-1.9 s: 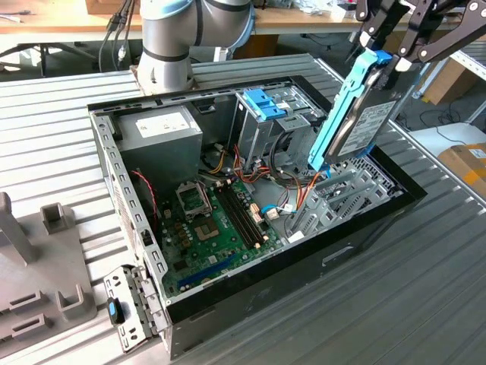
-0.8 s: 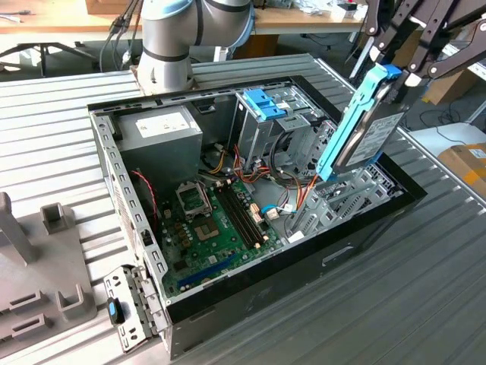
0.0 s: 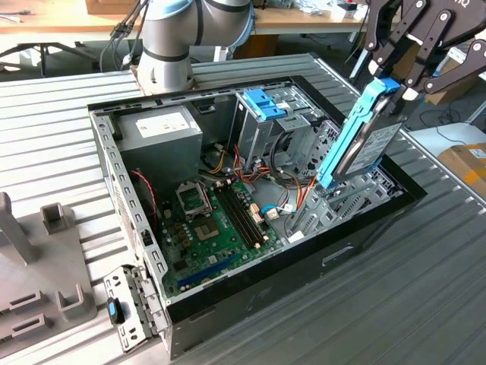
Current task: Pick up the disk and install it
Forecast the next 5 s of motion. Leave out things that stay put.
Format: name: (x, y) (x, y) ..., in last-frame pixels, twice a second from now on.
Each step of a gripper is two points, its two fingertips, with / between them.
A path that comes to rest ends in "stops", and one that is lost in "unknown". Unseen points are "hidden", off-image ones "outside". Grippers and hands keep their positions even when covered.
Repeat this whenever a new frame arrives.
hard disk in blue caddy: (371, 131) (374, 131) (374, 131) (374, 130) (374, 133) (374, 136) (373, 139) (372, 140) (369, 147) (368, 149) (367, 151)
gripper: (374, 96)/(391, 110) (375, 99)/(392, 112) (378, 98)/(395, 112) (377, 97)/(394, 111) (377, 101)/(393, 115) (378, 103)/(394, 116) (375, 108)/(391, 122) (376, 108)/(392, 122) (371, 117)/(386, 131) (369, 120)/(384, 133) (368, 121)/(383, 135)

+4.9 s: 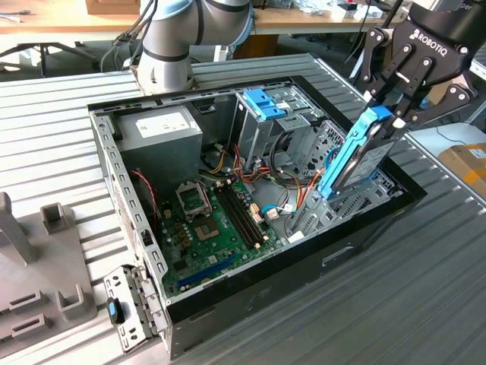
hard disk in blue caddy: (367, 151) (367, 151) (366, 151) (365, 151) (364, 152) (364, 152) (363, 154) (361, 158) (359, 162) (356, 166) (353, 171)
gripper: (368, 121)/(383, 135) (368, 122)/(383, 135) (367, 122)/(382, 135) (366, 121)/(381, 135) (366, 121)/(381, 134) (364, 124)/(379, 137) (364, 124)/(379, 137) (365, 124)/(380, 137) (360, 132)/(374, 145) (356, 139)/(370, 152) (352, 144)/(366, 157)

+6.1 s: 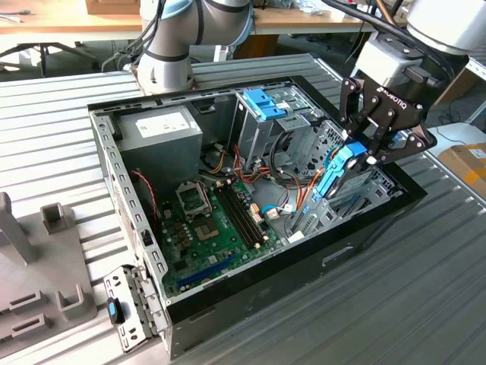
hard disk in blue caddy: (346, 181) (343, 187) (339, 193) (335, 199) (332, 204) stops

